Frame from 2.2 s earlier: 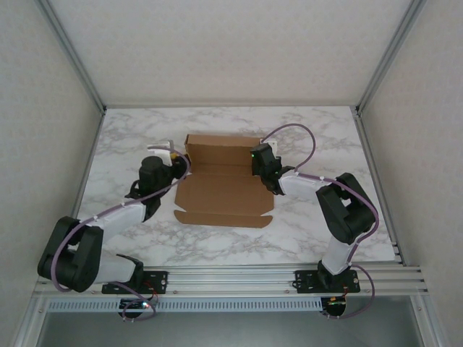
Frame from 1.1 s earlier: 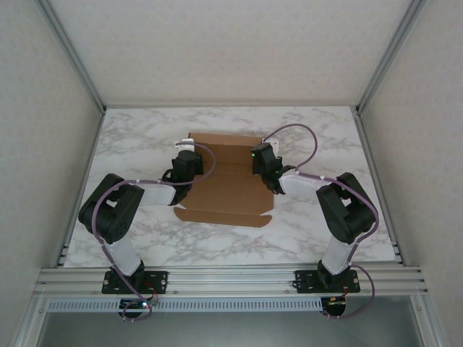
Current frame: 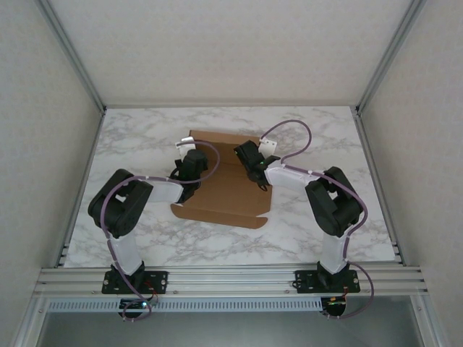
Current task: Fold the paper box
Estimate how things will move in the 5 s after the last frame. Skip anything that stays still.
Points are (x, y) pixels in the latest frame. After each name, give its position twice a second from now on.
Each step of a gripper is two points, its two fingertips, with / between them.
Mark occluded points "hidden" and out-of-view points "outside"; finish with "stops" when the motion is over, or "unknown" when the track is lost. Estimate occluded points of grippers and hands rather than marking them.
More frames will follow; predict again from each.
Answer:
brown cardboard box: (222, 179) (223, 162) (223, 162) (223, 162) (224, 161) (225, 161) (225, 161) (225, 150) (223, 141) (219, 138) (216, 138)
robot's left gripper: (190, 151)/(194, 151) (186, 151)/(198, 148) (177, 135)/(191, 131) (178, 142)/(192, 141) (183, 152)/(197, 152) (184, 151)/(197, 151) (184, 152)/(197, 152) (182, 150)/(196, 150) (153, 137)/(168, 135) (155, 142)/(170, 139) (157, 142)/(172, 140)
robot's right gripper: (264, 160)/(265, 160) (262, 159)/(275, 163) (264, 151)/(284, 153) (251, 129)/(256, 129) (253, 135)/(255, 135) (253, 133)/(255, 133) (259, 131)/(261, 131) (268, 127)/(270, 127) (242, 185)/(246, 186) (237, 123)/(257, 120) (246, 138)/(256, 136)

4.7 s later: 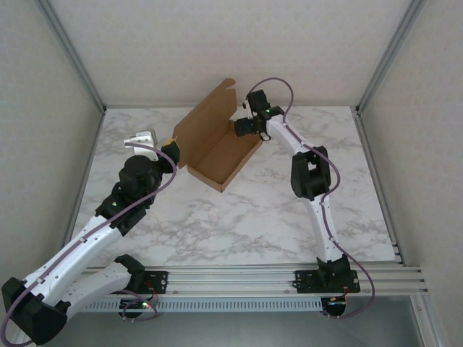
brown cardboard box: (218, 137) (216, 139) (220, 141) (226, 143) (227, 143) (230, 142) stops
robot's left gripper: (155, 142)/(171, 139) (157, 142)/(172, 140) (160, 142)/(175, 140) (160, 142)/(175, 140) (160, 142)/(175, 140) (159, 142)/(175, 140) (159, 142)/(175, 140) (159, 135)/(177, 131) (140, 123)/(160, 119) (161, 125)/(175, 130) (180, 117)/(189, 126)
robot's right gripper: (240, 129)/(258, 126) (249, 148)/(256, 146) (262, 170)/(270, 169) (258, 151)/(267, 151) (261, 160)/(269, 159) (268, 159)/(269, 159) (266, 167)/(276, 165) (263, 134)/(281, 131) (267, 127)/(284, 119) (282, 129)/(296, 121) (279, 126)/(289, 118)

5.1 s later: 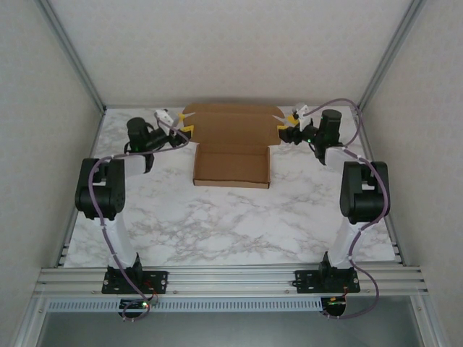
brown cardboard box: (232, 145) (235, 144) (234, 142) (230, 139) (227, 140) (227, 145) (227, 150) (226, 152) (224, 150) (222, 148) (226, 141)
robot's left gripper: (186, 118)/(193, 127) (193, 128)/(197, 134) (194, 129)/(196, 132) (194, 128)/(194, 128) (189, 129)/(191, 128) (190, 130)/(192, 130) (188, 140)/(189, 140) (186, 145)/(187, 144) (186, 145)/(187, 145) (182, 144)/(183, 144) (189, 141)/(196, 142)
robot's right gripper: (278, 127)/(287, 119) (277, 128)/(282, 124) (274, 126)/(274, 125) (270, 123)/(270, 122) (262, 123)/(262, 123) (262, 125)/(262, 125) (262, 131)/(262, 131) (260, 134)/(260, 134) (262, 136)/(265, 136) (263, 134)/(278, 134) (271, 116)/(285, 108)

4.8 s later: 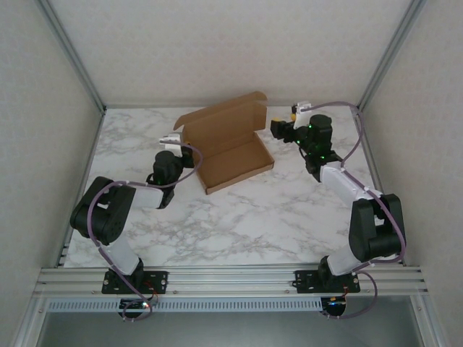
brown cardboard box: (224, 142) (228, 140) (228, 140) (227, 140) (225, 141) (224, 141) (224, 141) (222, 140) (214, 140) (211, 138) (209, 137)
robot's left gripper: (186, 142)/(188, 142) (189, 140)/(198, 141) (185, 137)/(195, 137) (151, 132)/(162, 128) (132, 117)/(145, 113) (136, 93)/(146, 90) (138, 91)/(147, 89) (141, 92)/(149, 91) (144, 94)/(154, 95) (155, 100)/(164, 106) (132, 74)/(141, 72)
robot's right gripper: (273, 120)/(290, 116) (267, 111)/(279, 102) (262, 139)/(270, 138) (261, 148)/(266, 148) (266, 132)/(278, 130) (264, 121)/(275, 112) (268, 113)/(276, 104) (268, 109)/(268, 109) (255, 110)/(255, 110) (257, 111)/(257, 111) (255, 114)/(255, 114)

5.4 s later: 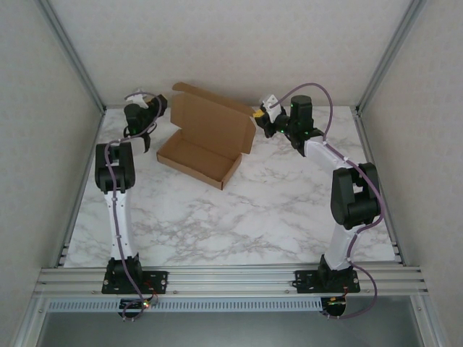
brown cardboard box: (207, 136) (209, 136) (212, 140) (216, 145) (220, 148) (221, 151) (221, 153) (220, 153) (221, 153) (225, 153) (226, 154)
robot's left gripper: (158, 98)/(164, 95) (174, 110)/(178, 108) (176, 123)/(181, 121) (169, 124)/(177, 124) (168, 130)/(179, 132) (166, 140)/(179, 143) (156, 140)/(170, 146) (165, 130)/(175, 138) (174, 135)/(175, 135) (184, 126)/(184, 126) (182, 130)/(189, 130)

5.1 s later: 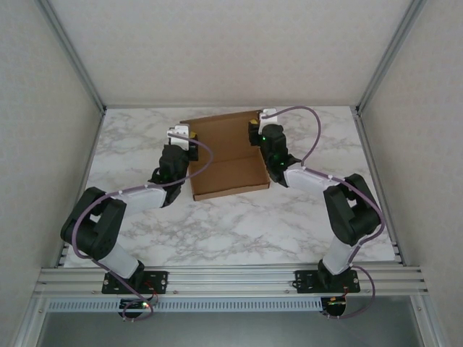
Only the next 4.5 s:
brown cardboard box: (226, 155) (226, 155) (225, 155) (224, 155) (223, 155) (221, 137) (219, 131) (217, 135) (218, 138) (218, 140)
robot's left gripper: (181, 132)/(191, 132) (166, 125)/(181, 125) (143, 134)/(153, 128) (153, 158)/(161, 153) (153, 157)/(160, 152) (149, 148)/(157, 142) (149, 148)/(156, 143) (149, 148)/(157, 143) (142, 144)/(154, 137) (142, 127)/(159, 126)
robot's right gripper: (254, 121)/(263, 120) (266, 109)/(283, 106) (245, 94)/(255, 96) (225, 101)/(234, 104) (227, 119)/(236, 122) (231, 125)/(241, 127) (233, 159)/(242, 159) (234, 175)/(243, 176) (234, 174)/(246, 175) (268, 120)/(280, 116)

